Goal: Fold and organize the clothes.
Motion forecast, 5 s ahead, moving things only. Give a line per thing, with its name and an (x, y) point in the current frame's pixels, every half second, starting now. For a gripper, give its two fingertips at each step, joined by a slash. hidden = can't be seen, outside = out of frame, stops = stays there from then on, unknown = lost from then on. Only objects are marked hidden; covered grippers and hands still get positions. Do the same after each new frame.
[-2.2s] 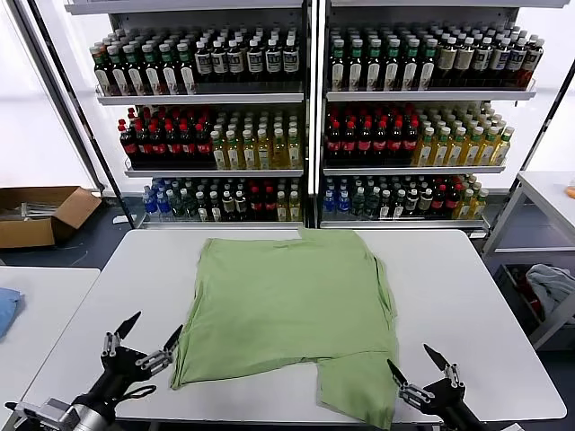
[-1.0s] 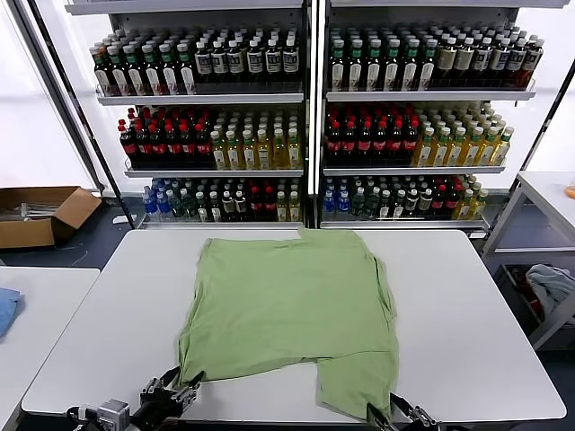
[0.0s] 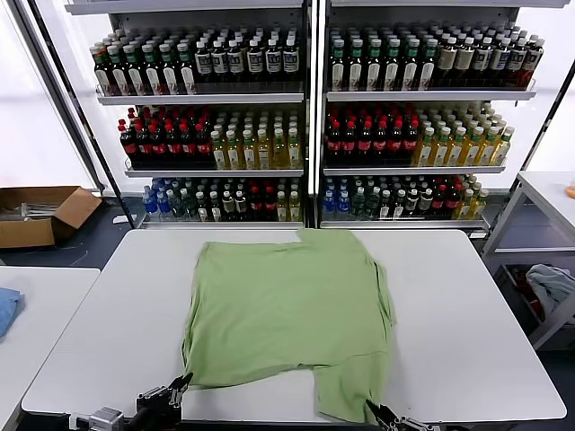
green polo shirt: (291, 317) (290, 308) (290, 300) (289, 291) (289, 291) (289, 292) (289, 293) (287, 309) (283, 328) (281, 339) (281, 339)
robot's left gripper: (188, 374)/(190, 375) (180, 370)/(182, 371) (182, 329)/(184, 329) (187, 308)/(189, 308) (164, 311)/(182, 312) (163, 328)/(194, 328) (177, 332)/(191, 332) (181, 344)/(182, 344) (161, 373)/(163, 373) (134, 365)/(157, 367) (153, 321)/(186, 330)
robot's right gripper: (369, 401)/(367, 403) (372, 367)/(370, 368) (377, 309)/(375, 310) (366, 290)/(363, 290) (382, 300)/(363, 305) (385, 320)/(361, 326) (376, 329)/(370, 331) (378, 345)/(375, 346) (383, 384)/(377, 386) (398, 343)/(373, 351) (380, 276)/(353, 285)

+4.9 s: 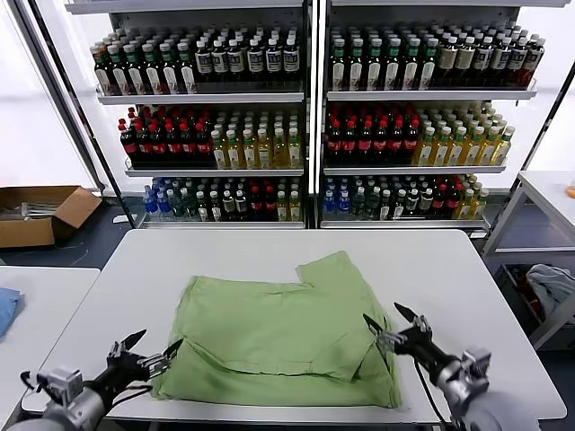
green polo shirt: (281, 339) (281, 339) (281, 339) (281, 339) (281, 339) (281, 338) (280, 341) (279, 345) (280, 356) (280, 365) (280, 365)
robot's left gripper: (147, 330)/(181, 338) (170, 293)/(198, 301) (178, 277)/(204, 282) (182, 280)/(207, 285) (195, 285)/(206, 287) (199, 280)/(201, 280) (190, 267)/(192, 268) (178, 290)/(180, 290) (170, 325)/(172, 325) (146, 337)/(162, 341) (131, 347)/(169, 347)
robot's right gripper: (385, 287)/(357, 296) (365, 250)/(341, 257) (359, 250)/(335, 256) (350, 257)/(335, 262) (339, 259)/(337, 260) (339, 253)/(338, 253) (345, 260)/(343, 260) (359, 282)/(357, 282) (373, 328)/(371, 329) (411, 323)/(397, 326) (463, 311)/(429, 316)

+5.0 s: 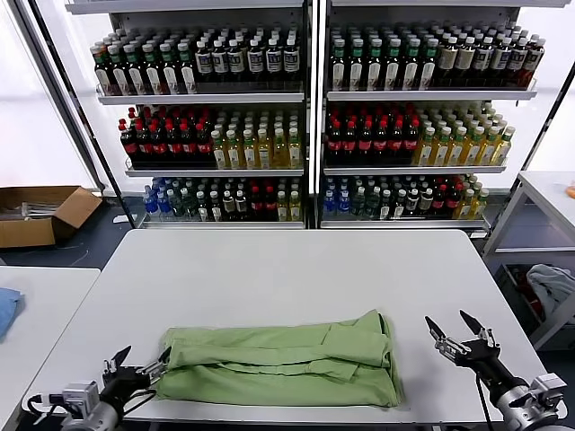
green polo shirt: (280, 365) (280, 365) (225, 354) (169, 344) (142, 335) (164, 343) (181, 347) (185, 348) stops
robot's left gripper: (131, 347)/(169, 347) (158, 365)/(185, 362) (167, 359)/(171, 359) (73, 312)/(76, 311) (42, 277)/(45, 277) (160, 307)/(163, 308) (220, 330)/(232, 332) (180, 312)/(213, 317) (129, 320)/(164, 320) (138, 331)/(165, 330) (147, 333)/(154, 332)
robot's right gripper: (463, 311)/(429, 316) (474, 308)/(438, 312) (475, 306)/(440, 310) (474, 302)/(438, 306) (470, 303)/(435, 307) (469, 308)/(434, 312) (464, 308)/(429, 312) (459, 309)/(425, 313) stops

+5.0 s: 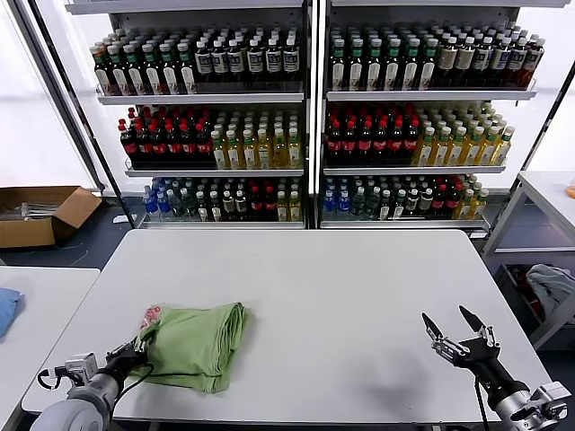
green polo shirt: (189, 347) (132, 331) (61, 315) (132, 324) (181, 333) (225, 341) (248, 345) (243, 345) (261, 347) (285, 349) (306, 350)
robot's left gripper: (147, 333)/(154, 332) (95, 315)/(98, 314) (25, 281)/(28, 280) (136, 299)/(139, 298) (244, 317)/(246, 316) (261, 304)/(274, 299) (196, 294)/(225, 282) (168, 294)/(200, 282) (155, 298)/(189, 285) (152, 302)/(186, 288) (155, 306)/(189, 293)
robot's right gripper: (458, 307)/(422, 313) (457, 303)/(421, 308) (459, 302)/(424, 307) (463, 307)/(428, 311) (457, 312)/(422, 317) (417, 315)/(384, 322) (336, 328)/(306, 339) (299, 350)/(280, 360) (308, 349)/(306, 351) (361, 343)/(355, 347) (380, 324)/(354, 338)

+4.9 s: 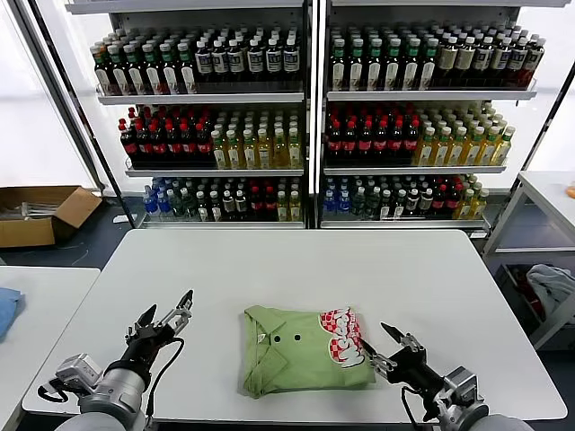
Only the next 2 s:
robot's left gripper: (157, 306)/(190, 293) (124, 293)/(163, 285) (96, 283)/(140, 281) (100, 284)/(145, 286) (104, 286)/(149, 289)
robot's right gripper: (381, 325)/(359, 338) (362, 314)/(331, 333) (403, 293)/(369, 307) (438, 297)/(401, 307) (455, 303)/(416, 310)

